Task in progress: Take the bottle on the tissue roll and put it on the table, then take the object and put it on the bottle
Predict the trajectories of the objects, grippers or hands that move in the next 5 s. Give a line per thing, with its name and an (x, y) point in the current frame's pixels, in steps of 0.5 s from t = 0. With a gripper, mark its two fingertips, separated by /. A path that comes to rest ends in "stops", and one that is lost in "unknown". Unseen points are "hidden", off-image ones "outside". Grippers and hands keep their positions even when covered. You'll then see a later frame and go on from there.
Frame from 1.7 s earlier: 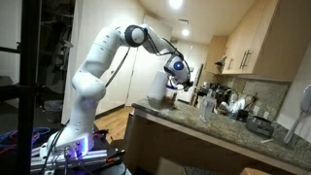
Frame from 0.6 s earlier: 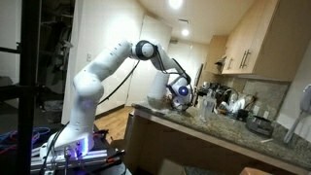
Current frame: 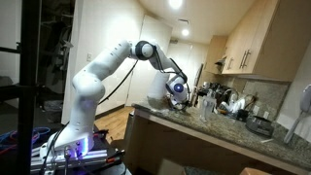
gripper: (180, 105)/(189, 107) (182, 107)/(191, 108) (178, 108)/(186, 112) (178, 107)/(185, 112) (179, 109)/(187, 113) (175, 98)/(183, 99) (168, 85)/(175, 87) (173, 89)/(180, 92) (176, 87)/(182, 92) (176, 84)/(182, 90) (175, 101)/(179, 107)

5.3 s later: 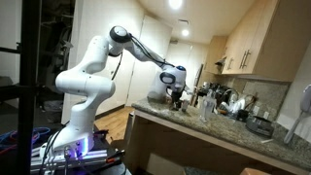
gripper: (173, 103)/(177, 110) (172, 109)/(179, 114) (174, 109)/(182, 114) (166, 100)/(174, 104) (168, 100)/(176, 103) (172, 102)/(180, 106) (171, 107)/(179, 110) (170, 107)/(178, 111) (174, 109)/(178, 111) (177, 111)/(177, 111) (171, 105)/(171, 105)

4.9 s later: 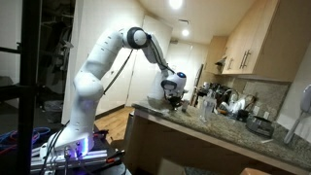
gripper: (174, 108)/(174, 108) (167, 91)/(167, 91) (169, 86)/(172, 87) (165, 98)/(174, 101) (164, 103)/(174, 105) (164, 102)/(174, 104) (167, 106)/(176, 109) (167, 106)/(176, 109) (170, 107)/(175, 109) (172, 107)/(172, 108) (168, 102)/(168, 102)

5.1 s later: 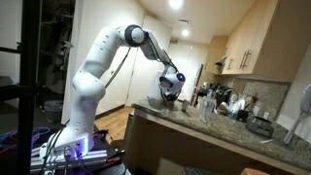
gripper: (168, 101)/(168, 101) (169, 86)/(169, 86) (168, 92)/(174, 93) (162, 95)/(172, 98) (162, 98)/(172, 101) (162, 101)/(171, 105) (161, 104)/(170, 107) (162, 104)/(171, 107) (165, 105)/(172, 106) (168, 105)/(170, 106) (172, 104)/(172, 104)

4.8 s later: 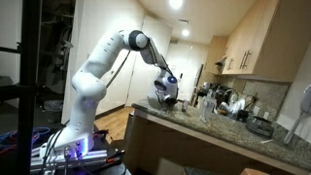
gripper: (170, 105)/(170, 105) (175, 97)/(175, 97) (173, 90)/(175, 90) (166, 94)/(174, 98) (165, 95)/(174, 99) (167, 104)/(176, 107) (168, 105)/(177, 109) (168, 105)/(177, 108) (172, 107)/(176, 108) (173, 107)/(173, 107) (172, 105)/(172, 105)

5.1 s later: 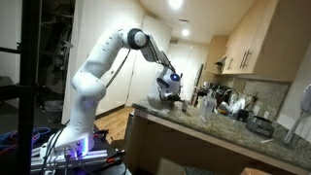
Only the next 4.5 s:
gripper: (173, 102)/(173, 102) (177, 83)/(177, 83) (172, 97)/(178, 98) (165, 103)/(174, 106) (167, 97)/(176, 99) (166, 98)/(176, 100) (166, 101)/(175, 103) (167, 103)/(176, 105) (165, 105)/(174, 107) (168, 105)/(173, 106)

